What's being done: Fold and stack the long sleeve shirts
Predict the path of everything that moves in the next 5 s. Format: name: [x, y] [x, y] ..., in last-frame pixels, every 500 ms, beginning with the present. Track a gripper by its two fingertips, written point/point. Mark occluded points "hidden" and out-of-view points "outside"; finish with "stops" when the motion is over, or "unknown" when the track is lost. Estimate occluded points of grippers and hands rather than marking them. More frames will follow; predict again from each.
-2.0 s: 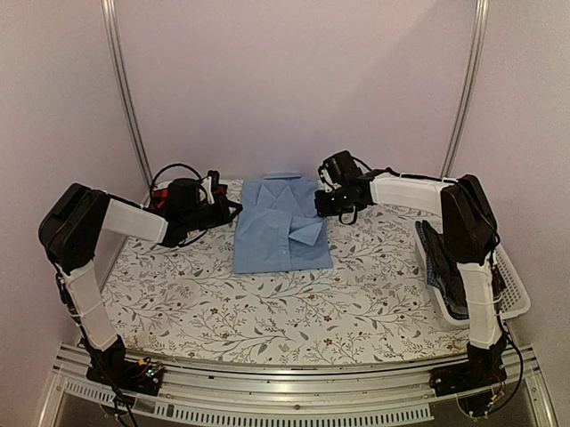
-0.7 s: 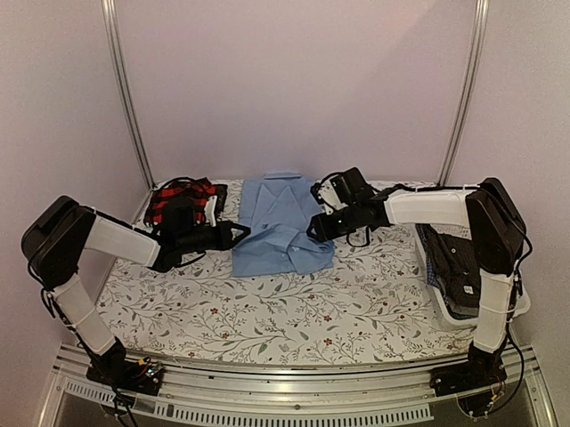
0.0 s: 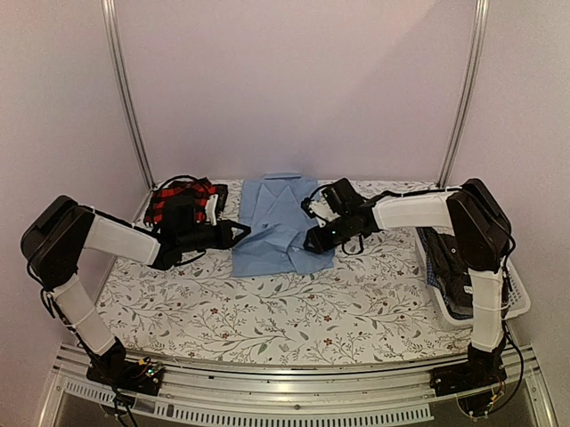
robot's left gripper: [250, 230]/[250, 230] [246, 216]/[246, 216] [245, 218]/[245, 218] [246, 215]/[246, 215] [247, 215]/[247, 215] [247, 215]/[247, 215] [246, 213]/[246, 213] [245, 216]/[245, 216] [239, 216]/[240, 216] [242, 216]/[242, 216] [244, 213]/[244, 213]
robot's right gripper: [305, 247]/[314, 243] [302, 215]/[302, 215] [301, 237]/[312, 233] [302, 239]/[312, 234] [300, 242]/[309, 239] [305, 243]/[306, 242] [304, 222]/[304, 222] [297, 213]/[299, 213] [298, 199]/[313, 195] [326, 222]/[331, 222] [305, 223]/[310, 223]

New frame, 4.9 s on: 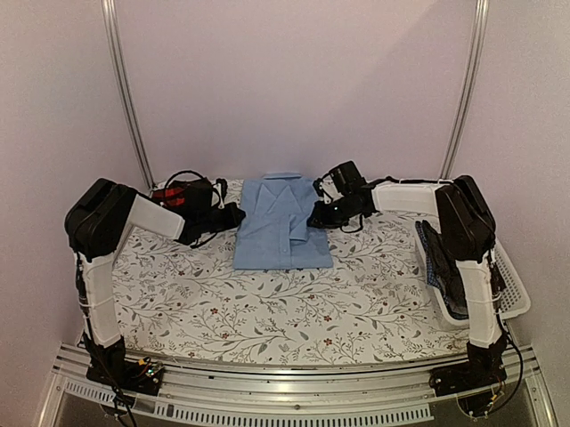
robot's left gripper: [243, 214]/[243, 214] [237, 215]/[249, 211] [249, 202]/[267, 199] [271, 226]/[290, 227] [273, 226]/[281, 227] [271, 225]/[277, 225] [269, 225]/[273, 225] [268, 222]/[272, 222] [273, 218]/[276, 218] [277, 216]/[283, 215] [264, 208]/[286, 207]
robot's right gripper: [309, 223]/[314, 223] [302, 212]/[309, 213] [309, 217]/[321, 221] [314, 218]/[324, 223] [313, 218]/[319, 221] [311, 232]/[314, 234] [304, 233]/[307, 234] [290, 214]/[295, 217] [281, 210]/[289, 218] [290, 199]/[299, 211] [318, 197]/[330, 208]

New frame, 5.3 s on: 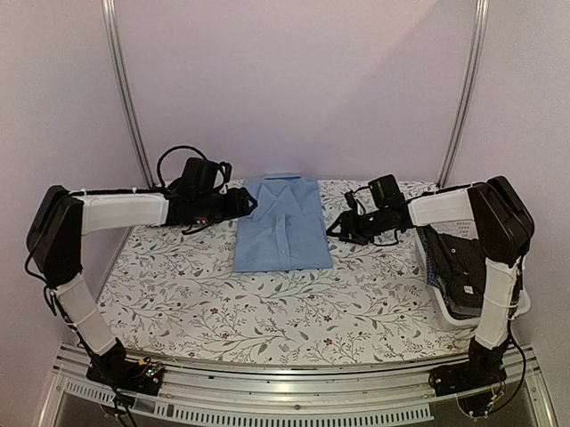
light blue button-up shirt: [281, 225] [281, 225] [281, 225] [282, 233] [286, 264] stops
robot's left gripper: [237, 210]/[257, 205] [224, 267]/[239, 262] [232, 273]/[242, 269] [239, 275]/[239, 275] [232, 324]/[235, 323] [216, 301]/[227, 297] [211, 281]/[221, 277] [229, 275]/[238, 271] [238, 265]/[245, 262] [235, 265]/[243, 262] [239, 259]/[245, 258]
robot's right gripper: [327, 233]/[338, 238] [328, 256]/[336, 258] [326, 262]/[334, 263] [331, 270]/[331, 270] [339, 323]/[342, 323] [324, 279]/[328, 279] [290, 280]/[291, 280] [279, 272]/[284, 274] [285, 256]/[296, 260] [287, 241]/[297, 242] [280, 262]/[286, 262]

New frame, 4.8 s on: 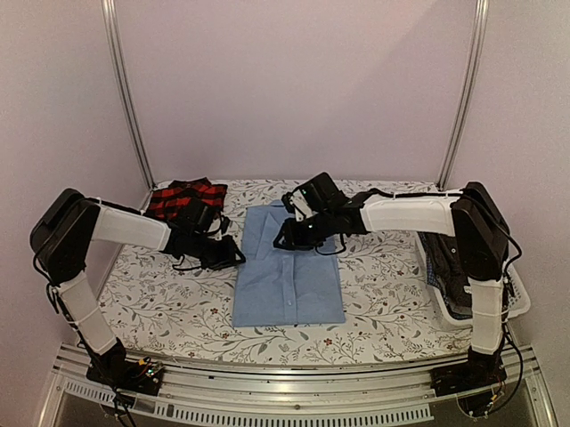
robot's left gripper: [237, 262]/[244, 260] [236, 261]/[244, 259] [246, 261]/[247, 260] [273, 259]/[273, 259] [284, 302]/[284, 302] [263, 272]/[268, 273] [228, 264]/[243, 263] [231, 275]/[242, 274] [248, 264]/[254, 263] [231, 260]/[244, 258] [214, 292]/[226, 289]
robot's right gripper: [276, 245]/[283, 245] [283, 267]/[288, 267] [285, 268]/[290, 268] [301, 260]/[307, 260] [314, 255]/[319, 256] [317, 251]/[322, 252] [327, 275]/[334, 275] [338, 306]/[346, 306] [337, 313]/[346, 313] stops

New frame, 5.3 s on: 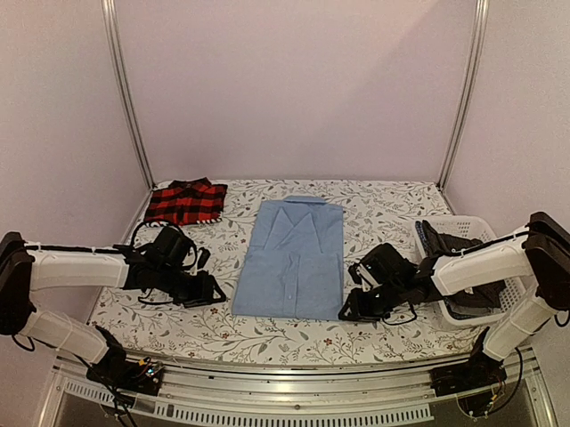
light blue button-up shirt: [294, 262] [294, 262] [294, 262] [295, 262] [295, 263] [293, 260] [293, 237] [297, 230] [292, 267] [291, 276] [294, 258]
robot's left gripper: [214, 302]/[226, 299] [220, 306]/[232, 304] [230, 312]/[240, 310] [239, 312]/[241, 312] [241, 315]/[241, 315] [238, 301]/[238, 301] [250, 224]/[250, 224] [262, 224]/[262, 224] [251, 269]/[251, 269] [245, 255]/[245, 255] [251, 226]/[251, 226]
robot's right gripper: [340, 317]/[347, 317] [338, 316]/[345, 317] [336, 320]/[342, 321] [341, 320]/[341, 320] [343, 324]/[343, 324] [335, 301]/[335, 301] [335, 220]/[335, 220] [333, 222]/[333, 222] [335, 282]/[335, 282] [341, 263]/[341, 263] [342, 235]/[342, 235]

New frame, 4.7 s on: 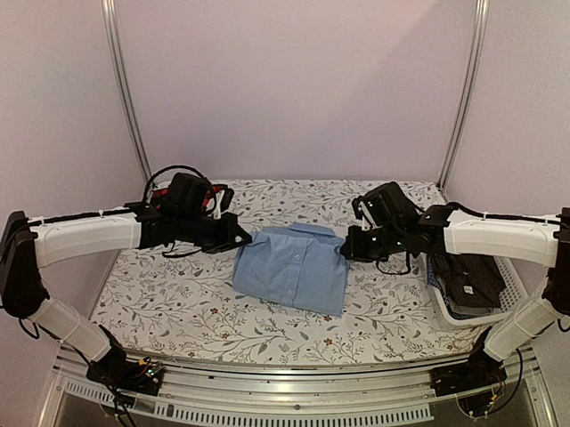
light blue button-up shirt: [292, 269] [297, 248] [304, 238] [306, 241] [303, 250] [288, 273] [288, 267] stops
robot's left gripper: [250, 240]/[250, 240] [252, 218]/[252, 218] [264, 201]/[264, 201] [274, 211]/[274, 211] [263, 230]/[263, 230] [245, 244]/[245, 244] [237, 236]/[243, 233] [233, 224]/[243, 220] [259, 236]/[262, 235] [253, 236]/[256, 235] [249, 225]/[258, 223]
robot's right gripper: [342, 251]/[342, 251] [344, 225]/[344, 225] [358, 215]/[358, 215] [357, 224]/[357, 224] [347, 231]/[347, 231] [342, 241]/[342, 241] [333, 228]/[338, 229] [321, 218]/[332, 218] [298, 233]/[305, 233] [314, 232]/[322, 234] [320, 218]/[330, 220]

